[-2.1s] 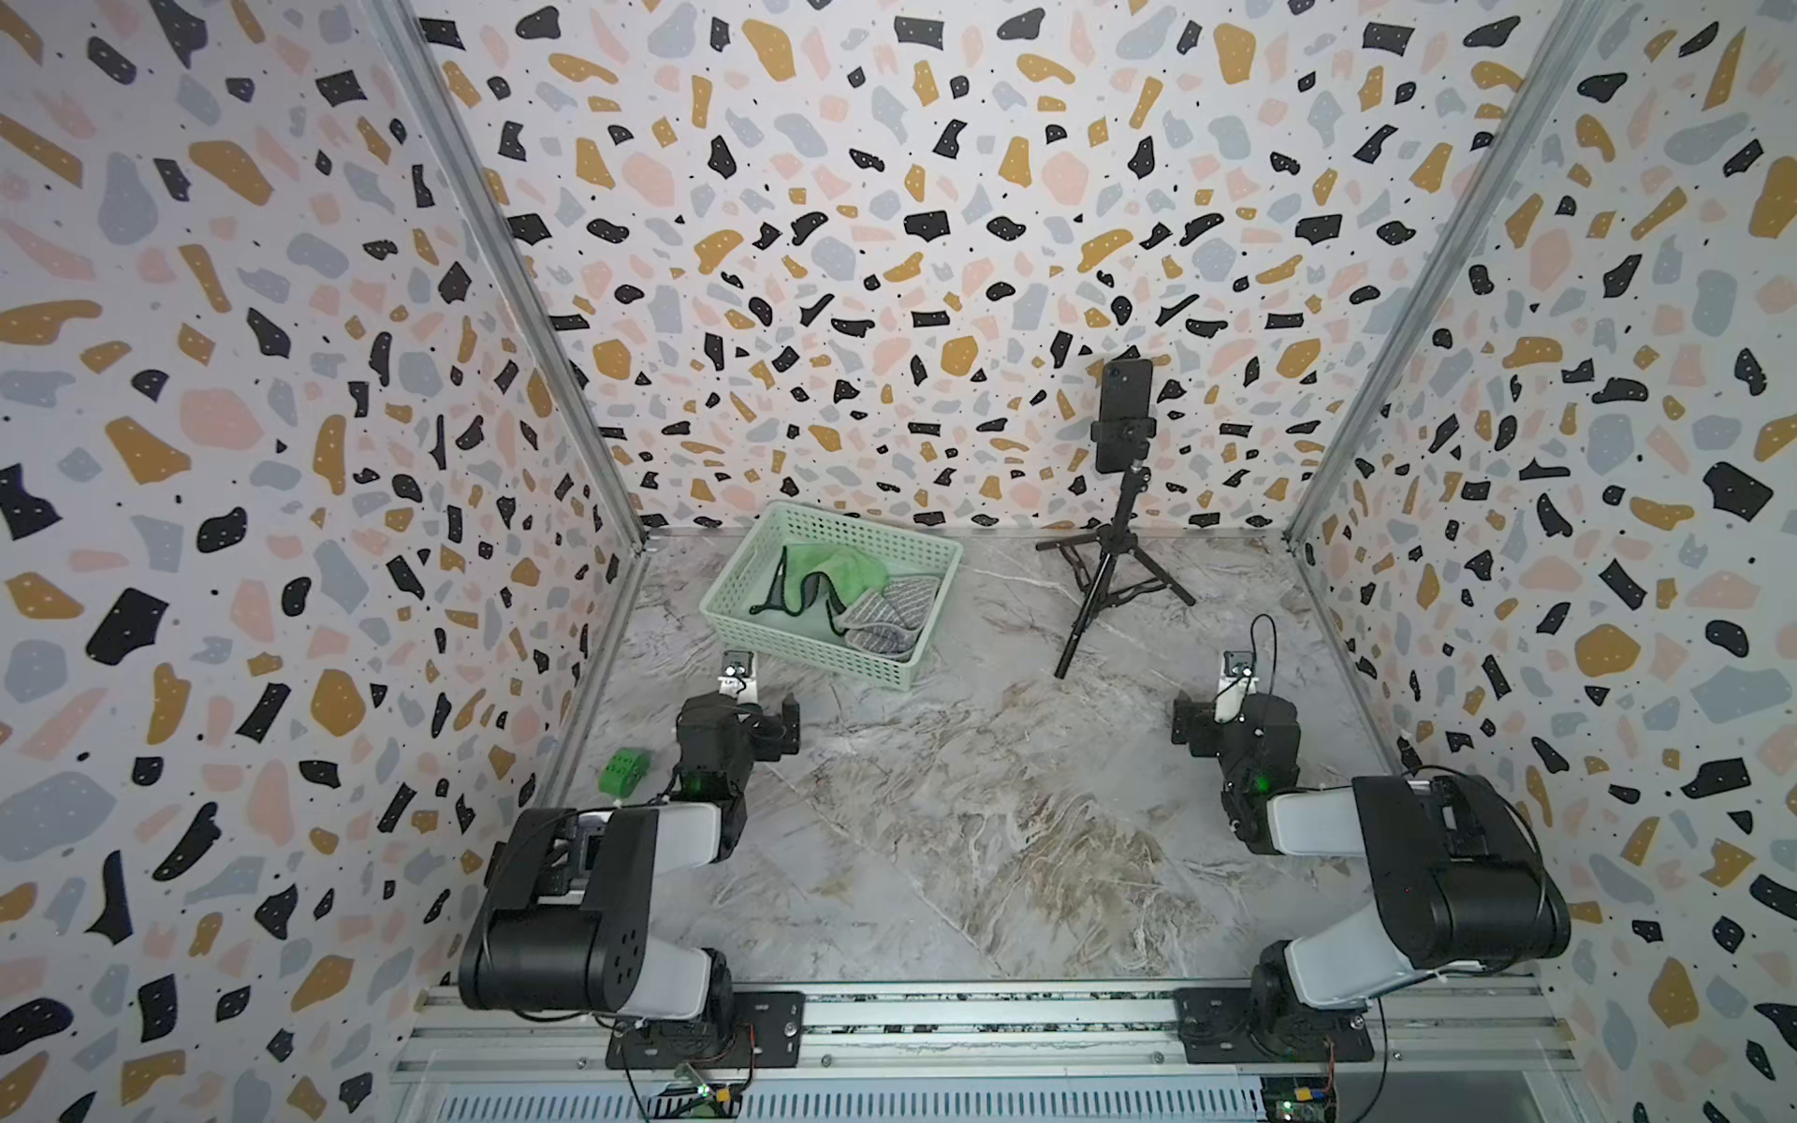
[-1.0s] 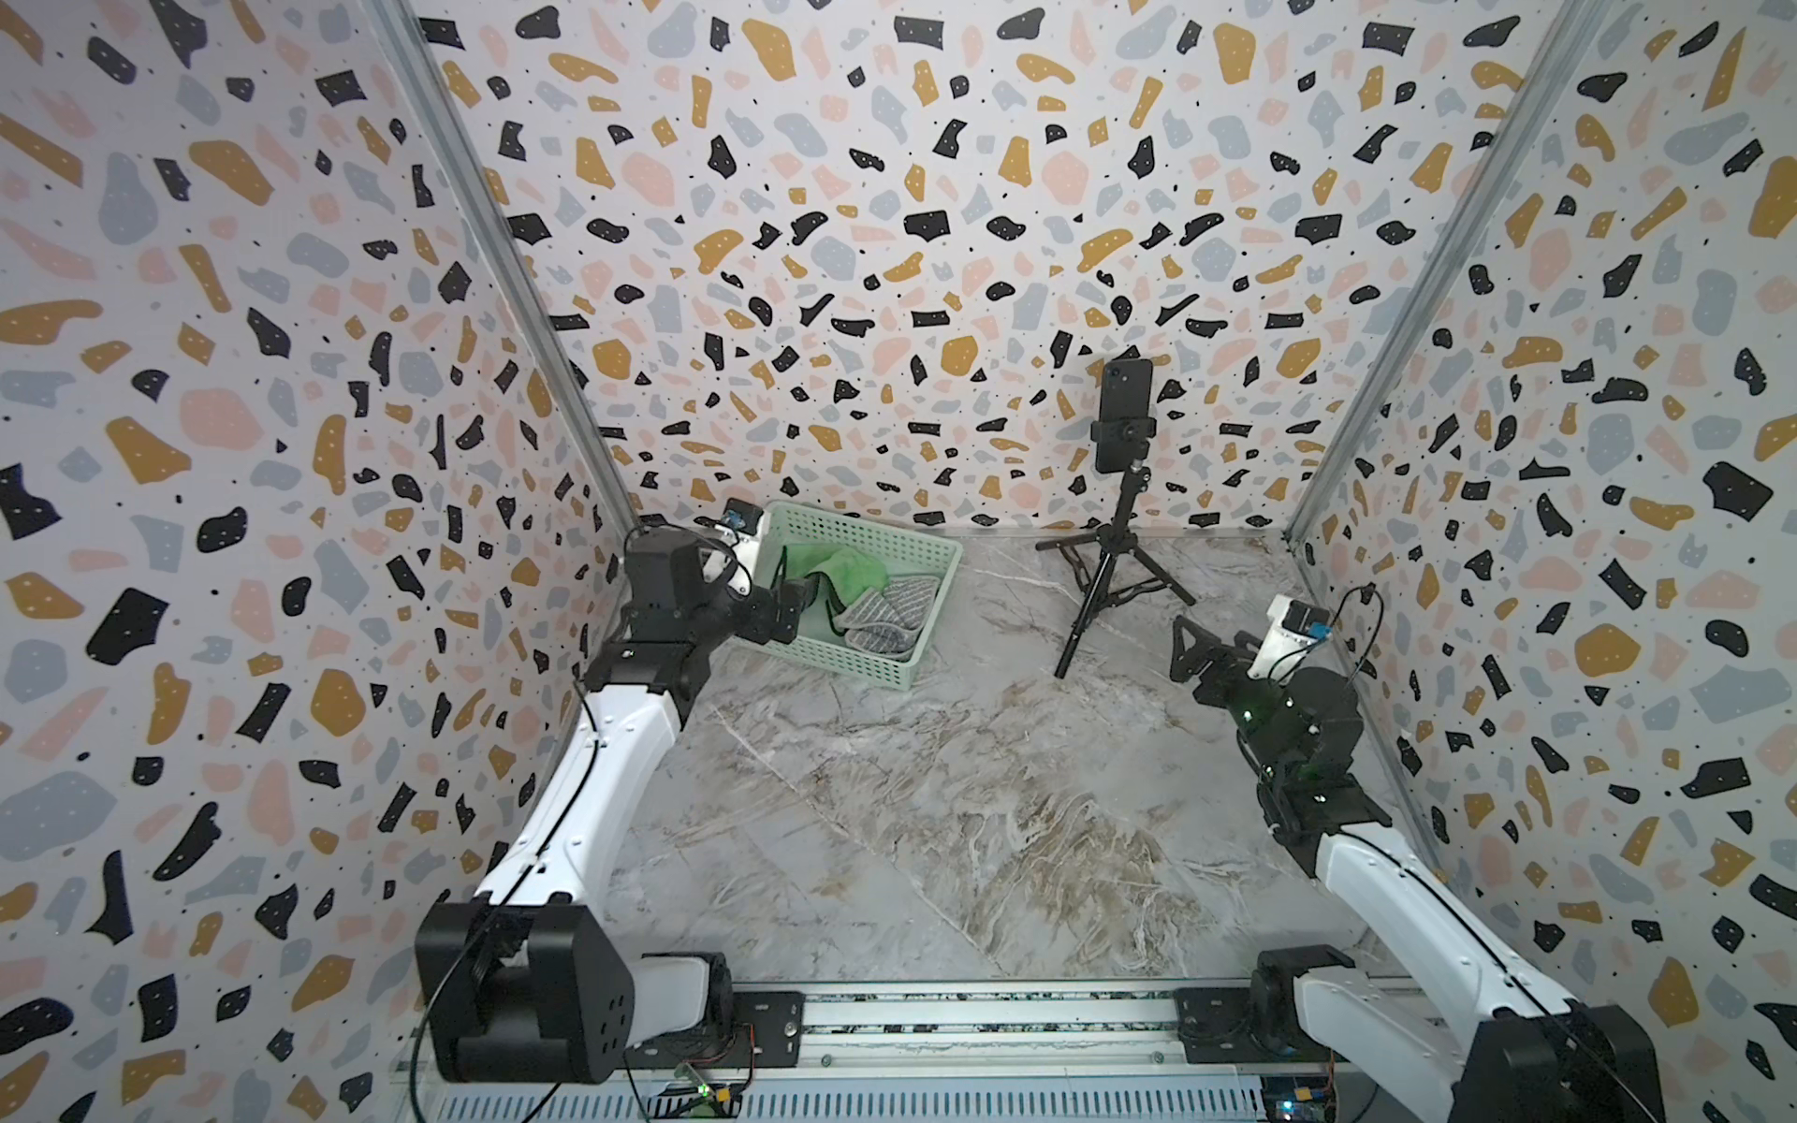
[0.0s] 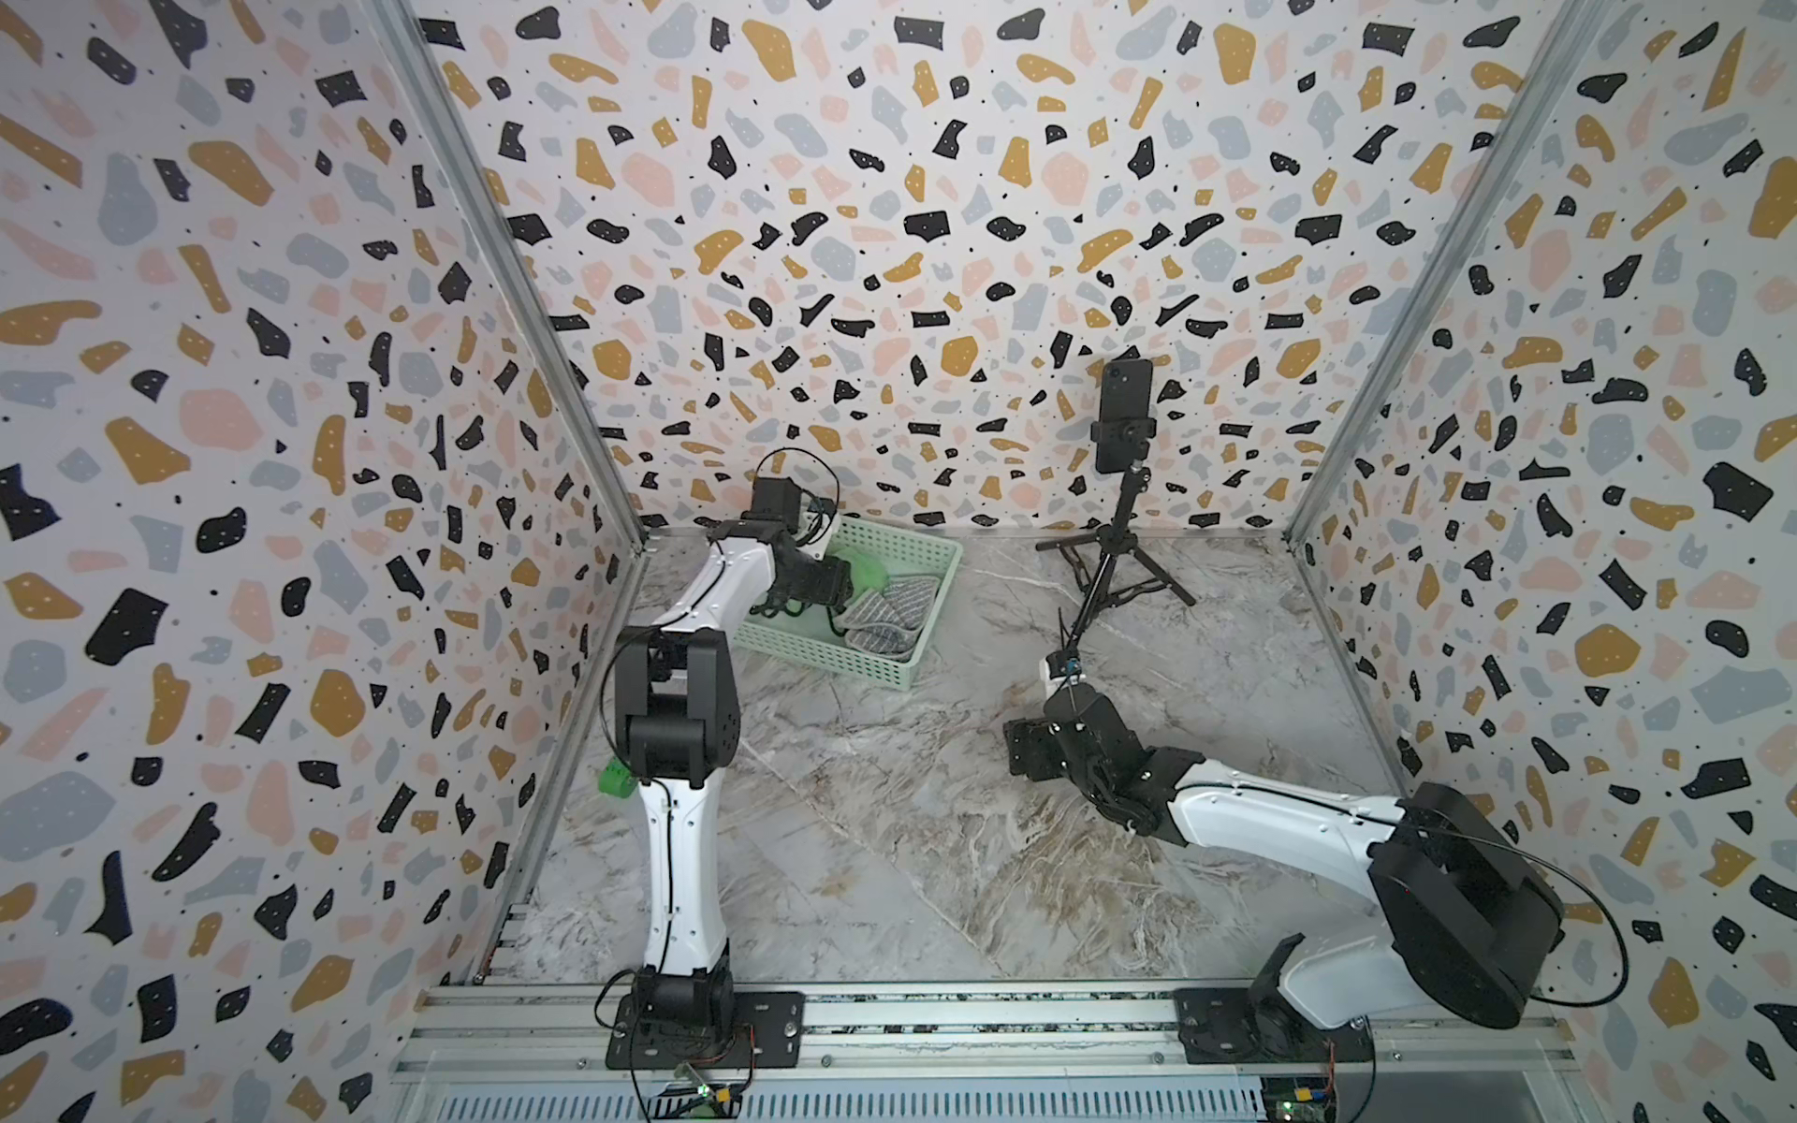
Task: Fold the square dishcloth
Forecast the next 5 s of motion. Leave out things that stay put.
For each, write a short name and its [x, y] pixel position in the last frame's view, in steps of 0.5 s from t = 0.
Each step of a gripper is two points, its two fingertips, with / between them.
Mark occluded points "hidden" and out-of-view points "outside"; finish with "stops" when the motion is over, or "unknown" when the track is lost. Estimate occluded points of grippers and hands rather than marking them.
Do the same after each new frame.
green and grey dishcloth: [820, 584] [826, 581] [812, 570] [806, 596] [819, 706] [820, 744] [816, 773] [832, 789] [876, 814] [903, 820] [930, 795]
robot's left gripper: [819, 586]/[854, 592] [837, 571]/[838, 571] [804, 496]/[805, 496] [788, 544]/[789, 544] [780, 599]/[781, 600] [809, 684]/[810, 685] [820, 718]/[820, 719] [818, 732]/[818, 732] [829, 776]/[849, 805] [836, 802]/[854, 870] [881, 817]/[890, 884]
robot's right gripper: [1005, 728]/[1060, 720] [987, 733]/[1036, 719] [994, 734]/[1045, 716] [934, 781]/[987, 733] [846, 779]/[897, 716] [808, 828]/[853, 770] [798, 791]/[834, 761] [863, 770]/[864, 770] [912, 763]/[912, 762] [931, 758]/[933, 757] [948, 694]/[949, 693]

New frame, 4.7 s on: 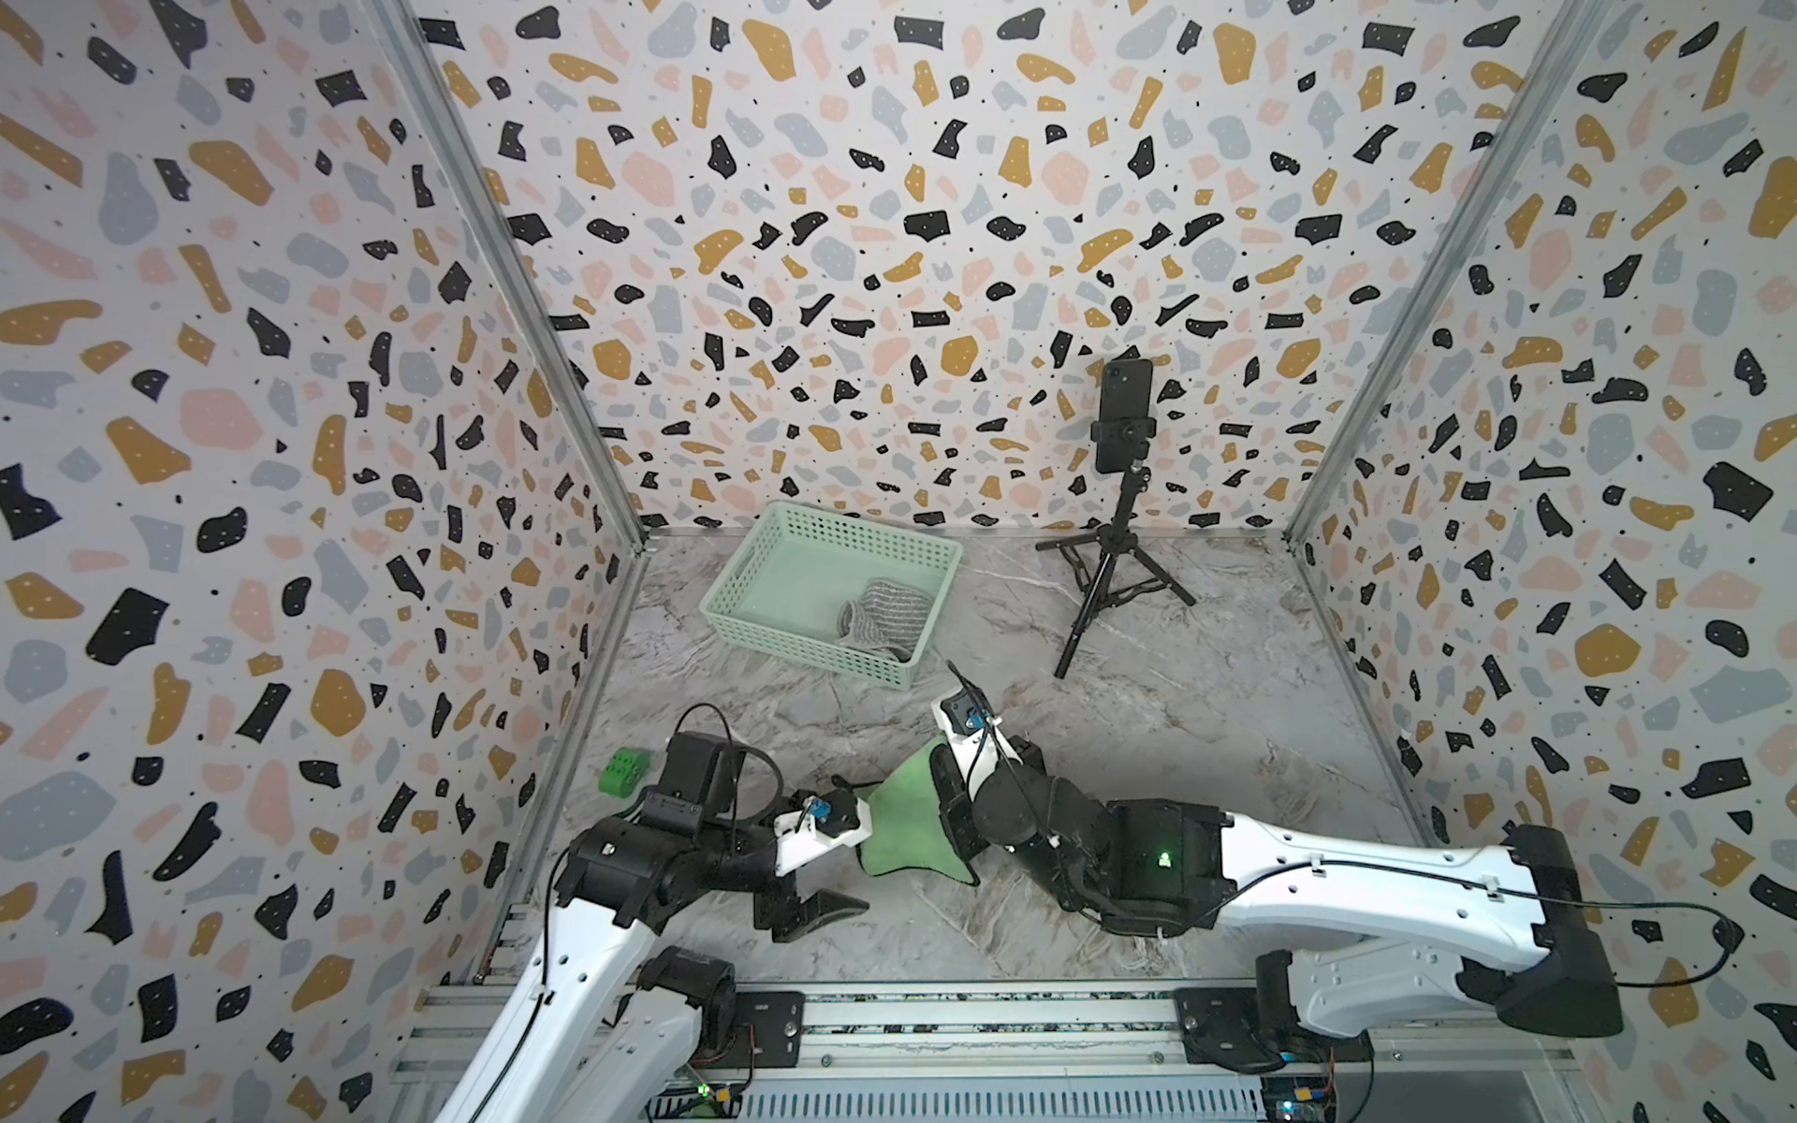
green and grey dishcloth: [910, 817] [947, 775] [981, 748] [1005, 764] [1024, 764] [1055, 777] [1050, 808] [973, 827] [951, 798] [958, 788] [940, 849]
robot's left gripper: [856, 833]/[864, 905] [915, 811]/[927, 880] [955, 782]/[958, 839] [949, 805]/[949, 806] [961, 770]/[959, 818] [948, 796]/[948, 796] [921, 806]/[924, 865] [879, 801]/[889, 865] [903, 780]/[911, 841] [917, 802]/[917, 804] [903, 843]/[903, 845]
robot's right gripper: [939, 750]/[940, 749] [954, 676]/[955, 676] [1093, 709]/[1095, 709] [1092, 710]/[1093, 710] [1097, 717]/[1098, 717] [1109, 721]/[1110, 721] [1061, 762]/[1063, 761] [1005, 697]/[1005, 697] [1010, 727]/[1011, 727] [1023, 732]/[1025, 732] [1028, 738]/[1029, 737]

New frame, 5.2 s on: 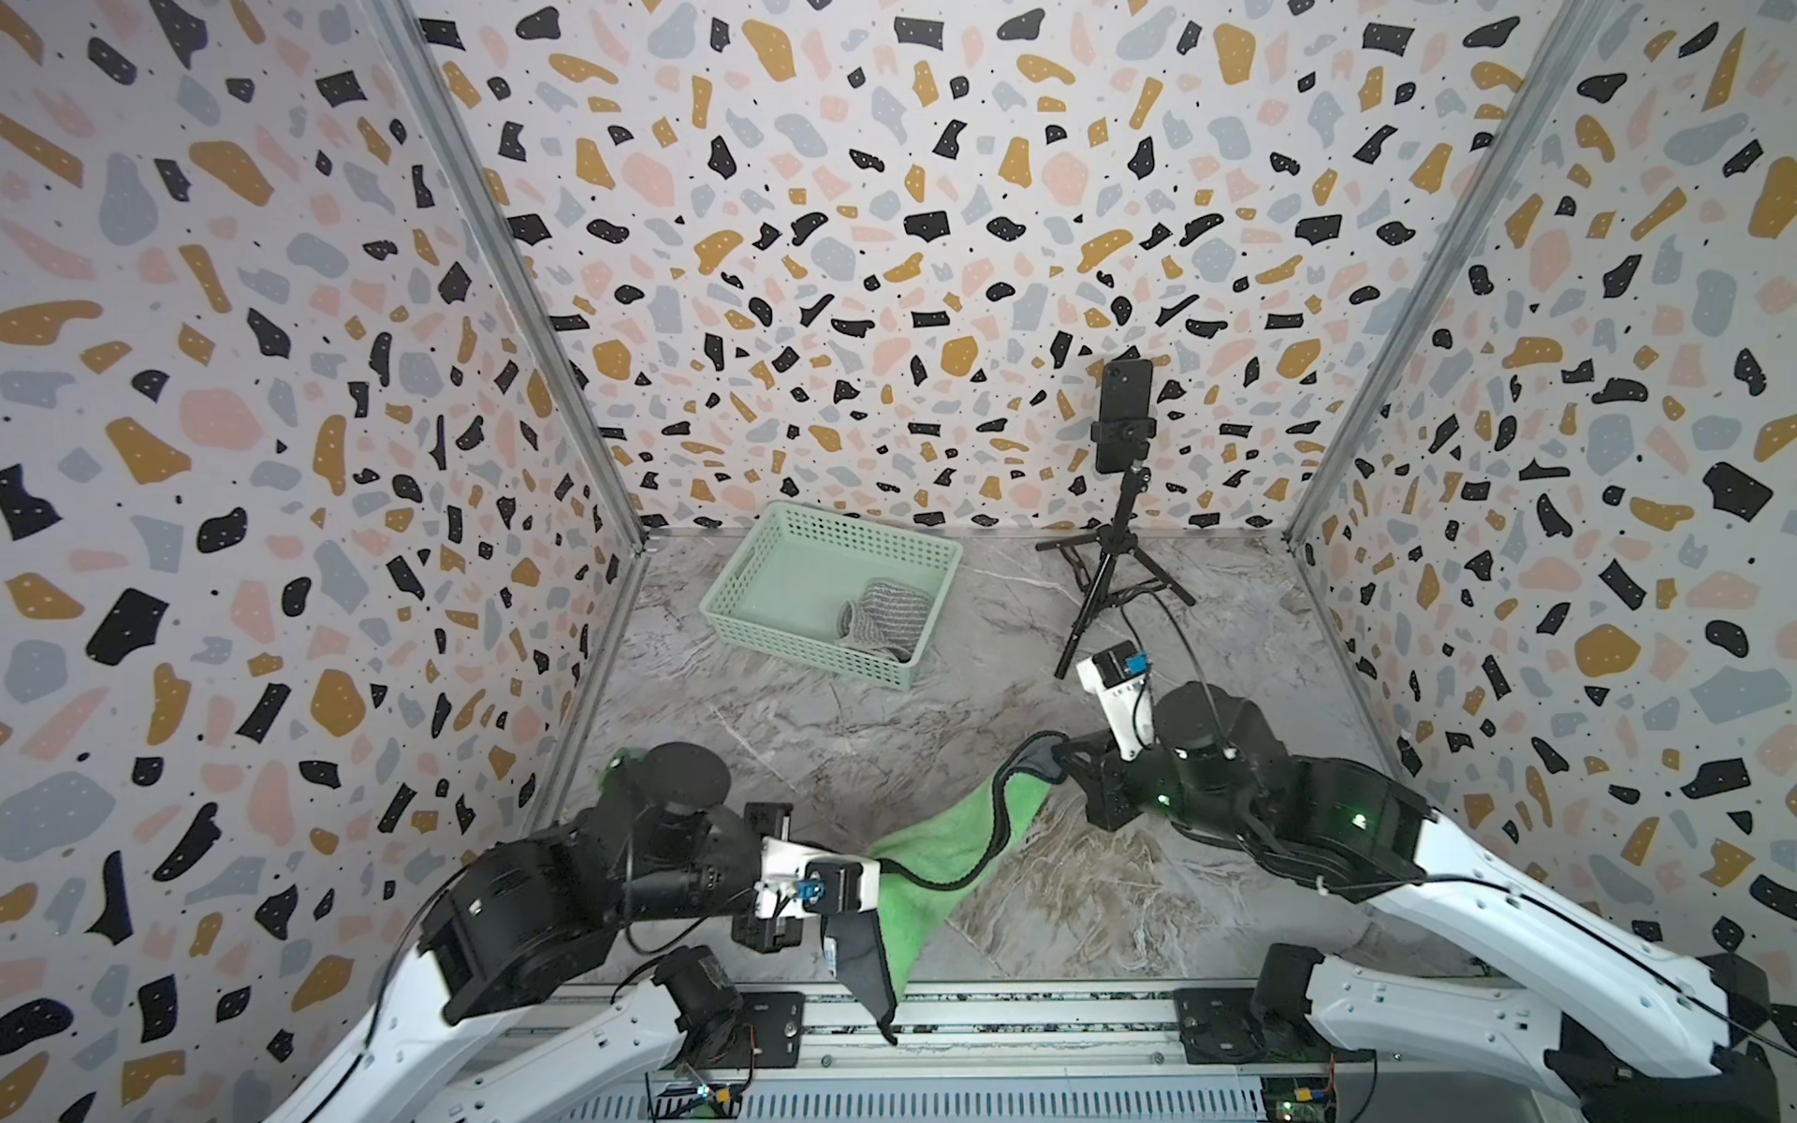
green and grey dishcloth: [929, 882] [924, 848] [924, 845] [926, 845] [922, 842] [909, 827] [903, 796] [898, 780] stops
robot's left gripper: [872, 862]/[872, 864] [884, 826]/[889, 880] [943, 800]/[948, 861] [962, 804]/[965, 852] [958, 801]/[958, 803] [907, 755]/[907, 757] [871, 714]/[879, 727] [805, 665]/[840, 704] [737, 694]/[773, 713] [738, 708]/[770, 725] [778, 714]/[804, 735]
robot's right gripper: [1054, 750]/[1054, 749] [1010, 771]/[1011, 770] [998, 734]/[999, 734] [1015, 742]/[1016, 742] [1016, 753]/[1017, 753] [1014, 739]/[1014, 739] [998, 706]/[1016, 704] [946, 743]/[986, 722] [846, 830]/[875, 800] [832, 815]/[837, 810] [863, 780]/[864, 779]

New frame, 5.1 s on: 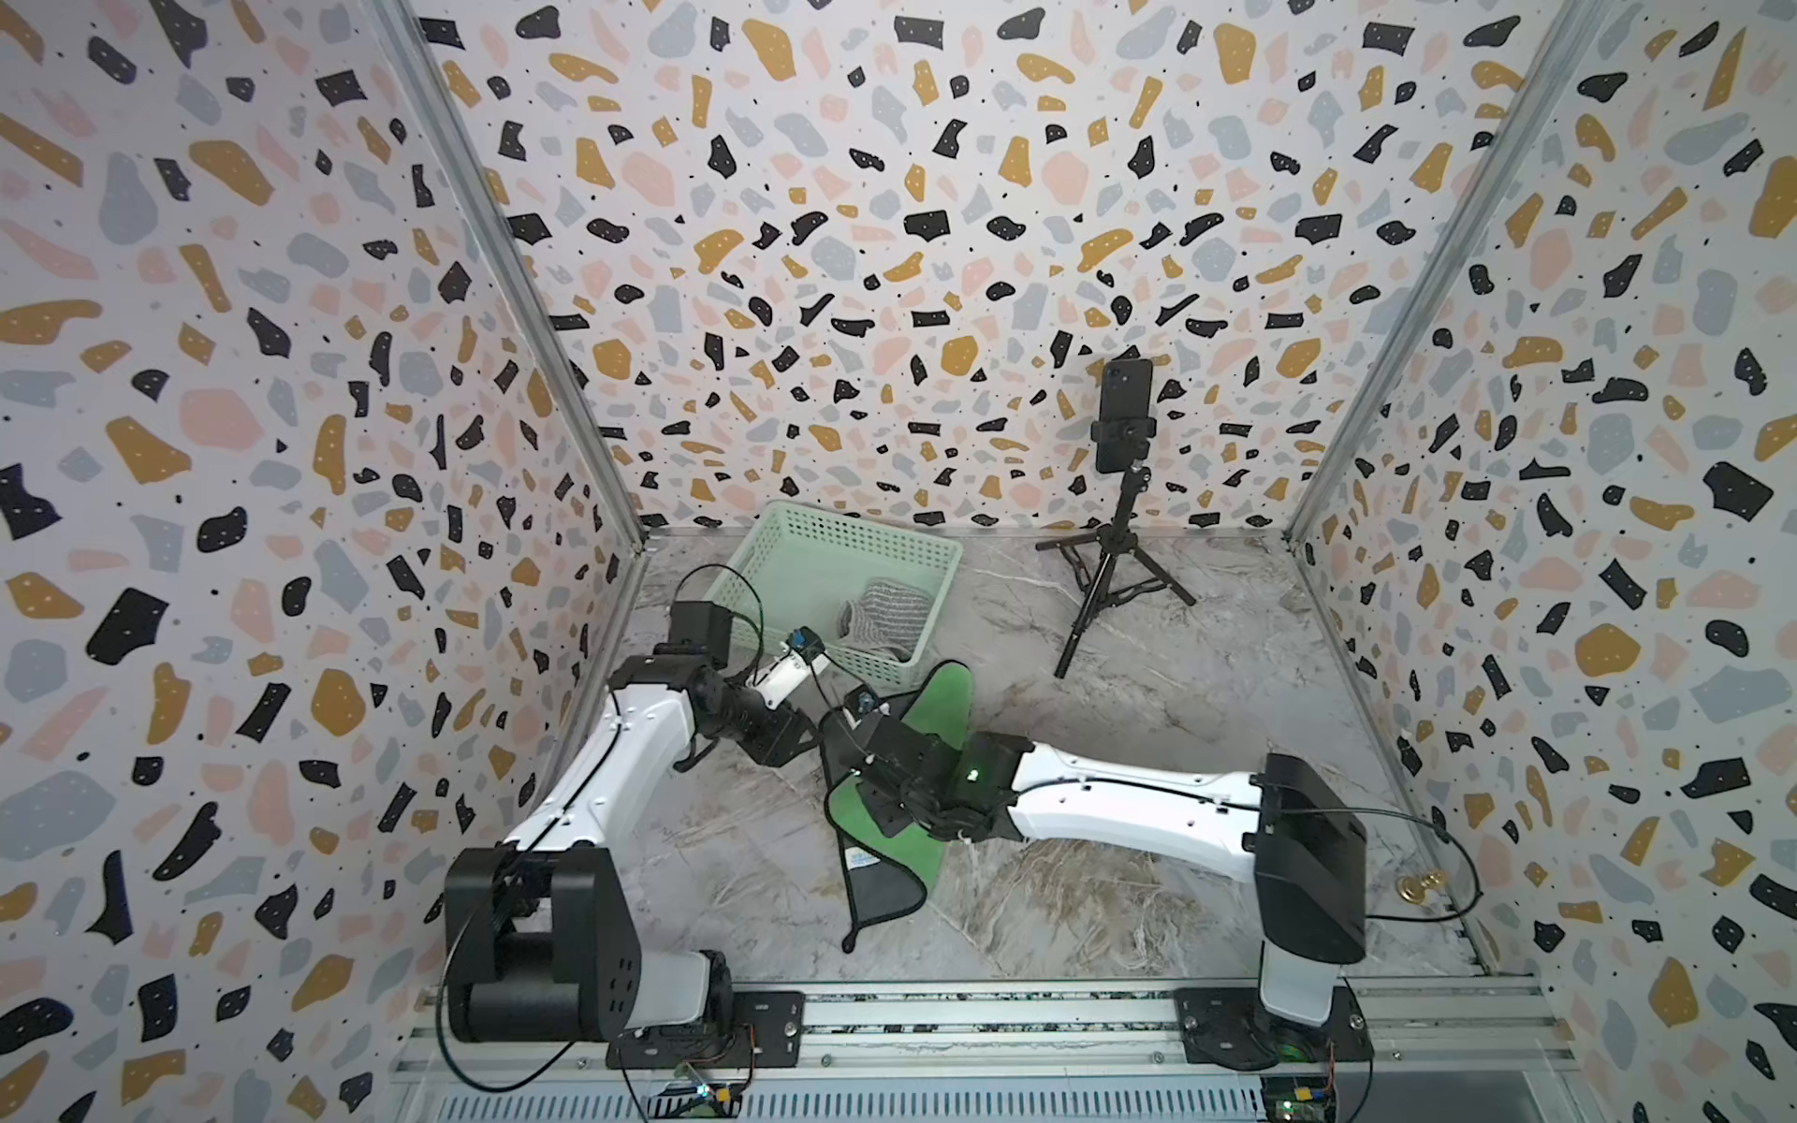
green and grey dishcloth: [898, 780] [898, 780] [900, 780] [909, 782] [924, 789] [929, 793] [953, 804] [991, 817] [985, 817] [966, 828] [966, 828]
robot's left gripper: [793, 718]/[818, 741] [823, 742]/[839, 756] [824, 734]/[839, 745] [822, 735]/[834, 747] [823, 732]/[834, 745] [819, 716]/[837, 739] [848, 767]/[861, 795] [851, 774]/[861, 798] [870, 730]/[880, 753] [879, 704]/[890, 727] [841, 792]/[844, 836]
robot's right gripper: [884, 773]/[884, 773] [898, 818]/[935, 791] [871, 849]/[892, 828] [938, 835]/[939, 834] [1025, 861]/[1070, 851] [969, 776]/[995, 769] [1041, 828]/[1041, 827] [1056, 819]/[1071, 817] [1107, 861]/[1107, 861] [1070, 909]/[1071, 909] [1061, 932]/[1097, 912]

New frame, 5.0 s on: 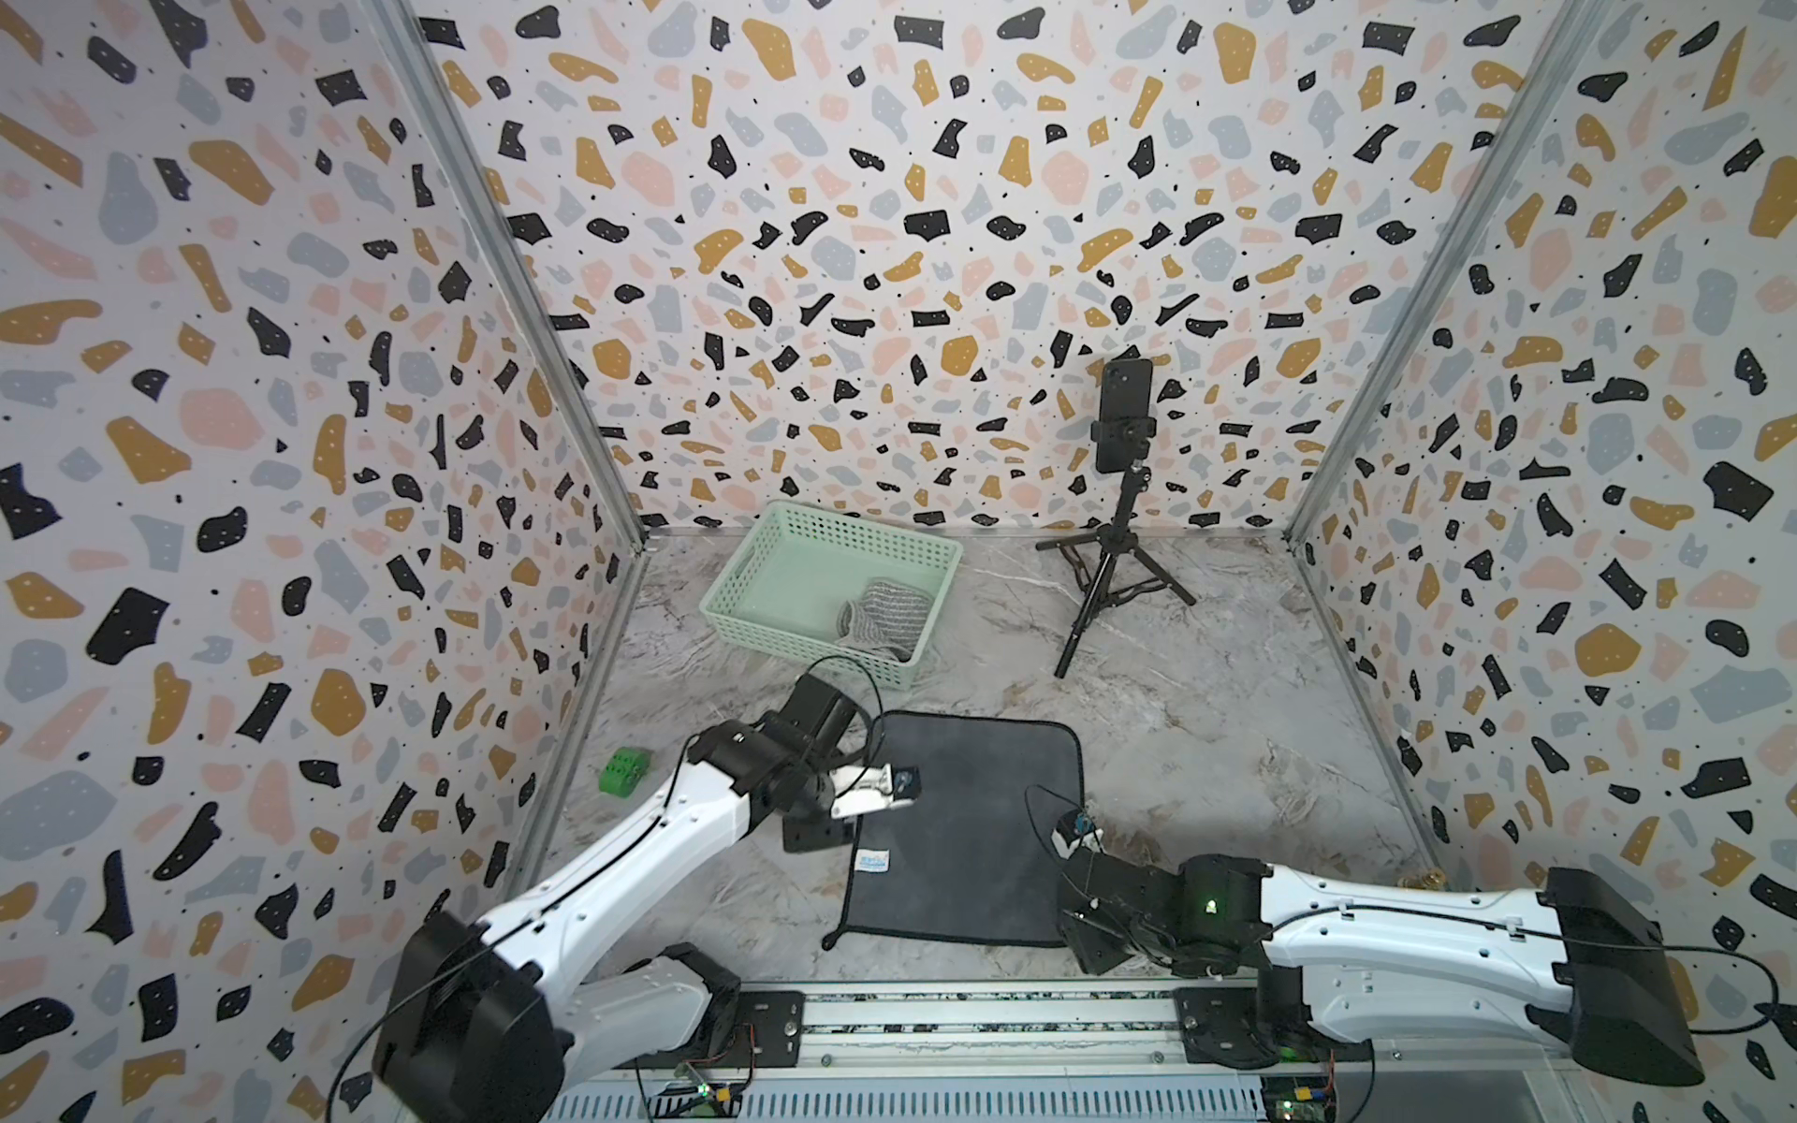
green and grey dishcloth: [966, 828] [966, 828] [969, 826] [970, 824] [956, 834] [946, 829] [942, 815] stops
robot's left gripper: [841, 793]/[844, 836] [849, 916]/[837, 958] [857, 903]/[850, 936] [849, 900]/[849, 901] [805, 902]/[805, 904] [823, 819]/[823, 820] [848, 766]/[848, 768] [846, 744]/[846, 745] [831, 676]/[850, 724] [827, 760]/[838, 801] [827, 752]/[838, 793]
robot's right gripper: [1061, 932]/[1097, 913] [1053, 968]/[1085, 930] [1054, 959]/[1076, 933] [1066, 936]/[1067, 935] [1035, 961]/[1036, 960] [1033, 894]/[1034, 894] [1036, 847]/[1037, 847] [1033, 809]/[1034, 808] [1042, 773]/[1062, 765] [1018, 814]/[1019, 813] [1010, 856]/[1011, 856]

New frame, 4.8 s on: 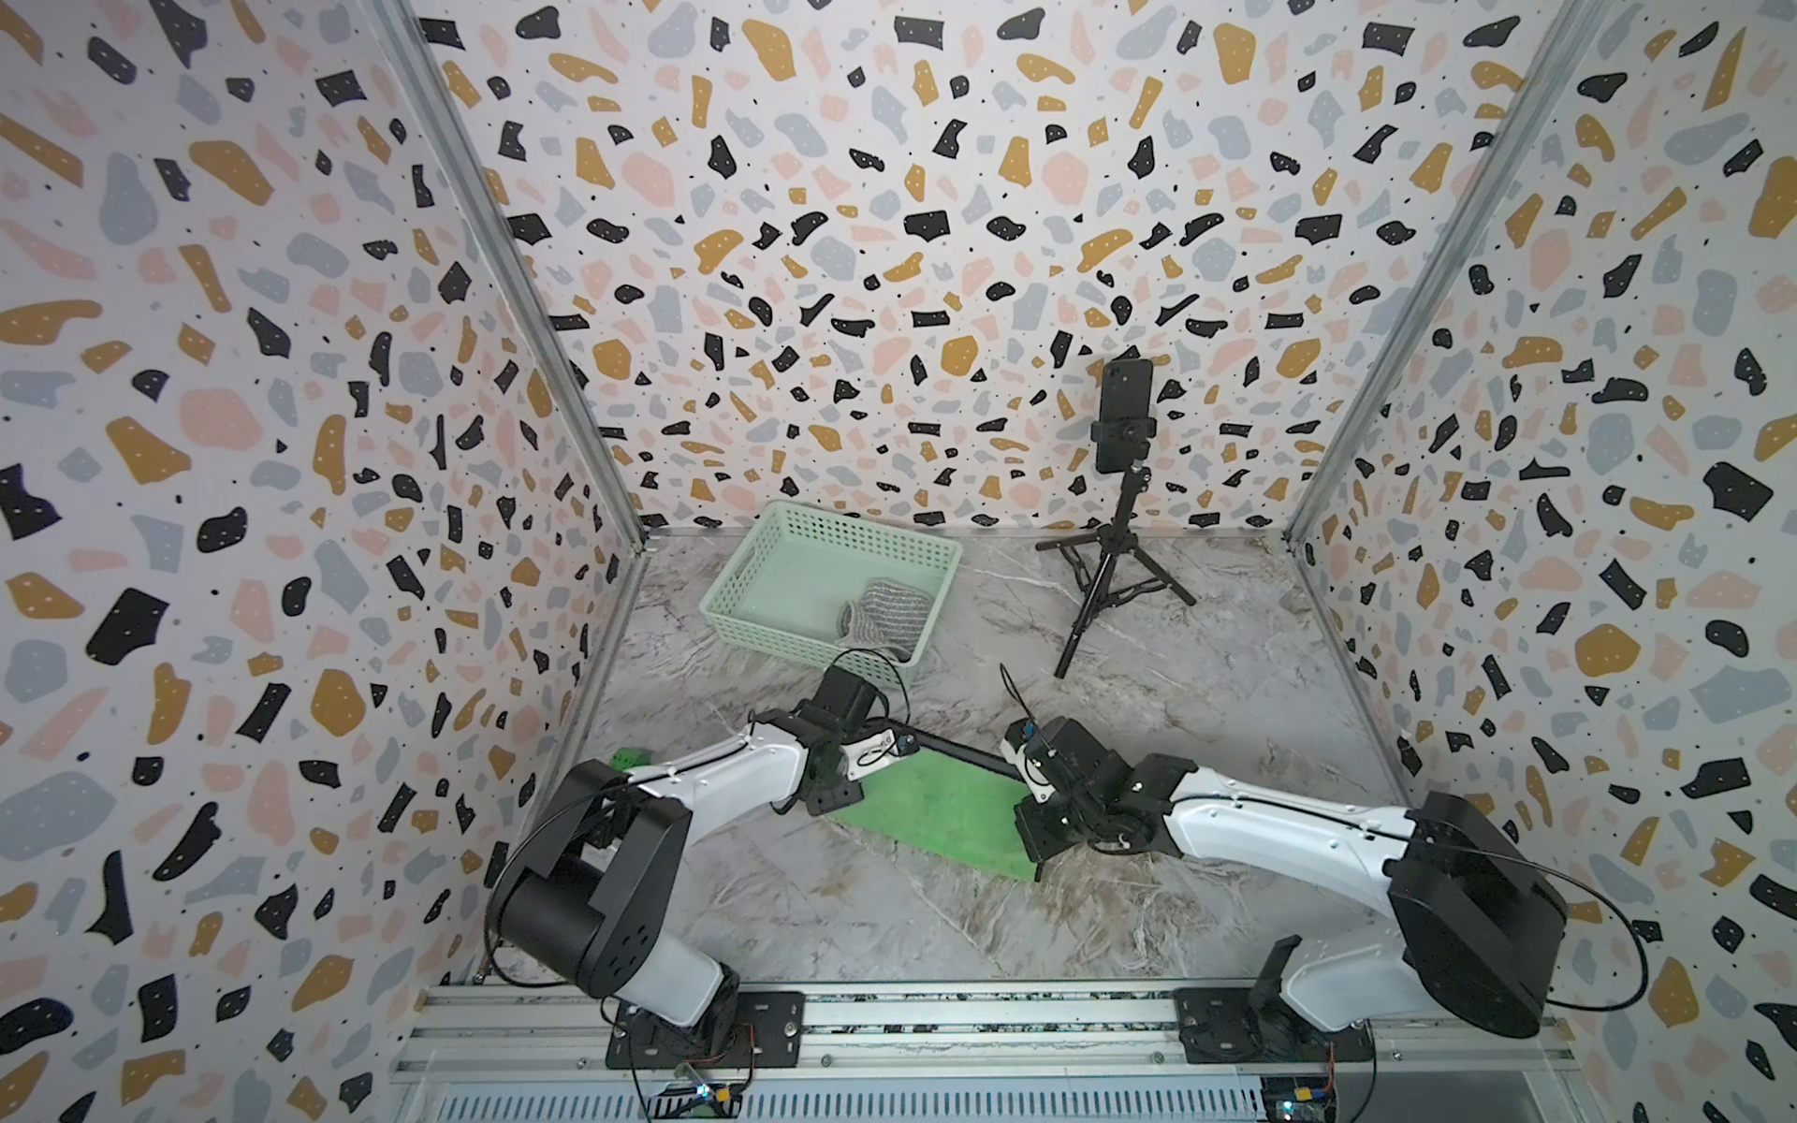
green and grey dishcloth: [938, 803] [942, 808] [971, 845] [986, 833] [991, 827] [991, 819] [999, 814] [992, 817] [977, 824] [952, 845] [949, 848]
robot's left gripper: [827, 752]/[837, 793] [836, 747]/[846, 788] [915, 706]/[921, 749] [893, 650]/[915, 702] [911, 844]/[908, 893] [970, 895]/[962, 937] [985, 896]/[979, 923] [953, 893]/[952, 894] [900, 895]/[899, 896] [873, 903]/[873, 904] [887, 878]/[886, 879]
robot's right gripper: [1019, 826]/[1020, 826] [1015, 880]/[1015, 880] [948, 967]/[949, 967] [1000, 824]/[1005, 823] [966, 771]/[966, 771] [972, 759]/[973, 759] [987, 756]/[990, 756] [1010, 755]/[1017, 755] [987, 764]/[992, 763] [947, 835]/[949, 834] [970, 807]/[972, 806]

